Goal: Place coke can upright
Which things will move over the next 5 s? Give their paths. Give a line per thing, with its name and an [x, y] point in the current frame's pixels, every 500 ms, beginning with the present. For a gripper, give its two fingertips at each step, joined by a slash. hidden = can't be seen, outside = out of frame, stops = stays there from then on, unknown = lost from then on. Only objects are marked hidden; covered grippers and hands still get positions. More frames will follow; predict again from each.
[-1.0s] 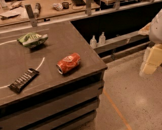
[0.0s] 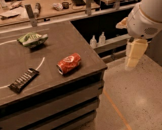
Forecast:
red coke can: [69, 64] [69, 64] [69, 64] [69, 64] [69, 64] [69, 64] [69, 64] [70, 61] [74, 53] [77, 45] [78, 38]
robot gripper: [117, 26]/[128, 69] [93, 33]/[111, 73] [69, 40]/[93, 77] [55, 49]/[81, 81] [51, 53]/[76, 83] [49, 59]/[72, 83] [53, 67]/[66, 80] [54, 64]/[64, 74] [58, 54]/[66, 64] [61, 42]/[69, 52] [62, 29]/[69, 42]

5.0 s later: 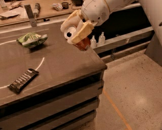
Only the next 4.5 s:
red coke can: [78, 38] [75, 46] [73, 48] [70, 46] [69, 46] [70, 47] [71, 51] stops
robot gripper: [62, 29]/[69, 42] [62, 32]/[66, 45] [61, 32]/[64, 46] [60, 31]/[63, 44] [61, 31]/[63, 44] [63, 34]/[63, 45] [64, 37]/[64, 47] [68, 35]/[66, 53] [75, 31]/[72, 56] [82, 26]/[79, 52]

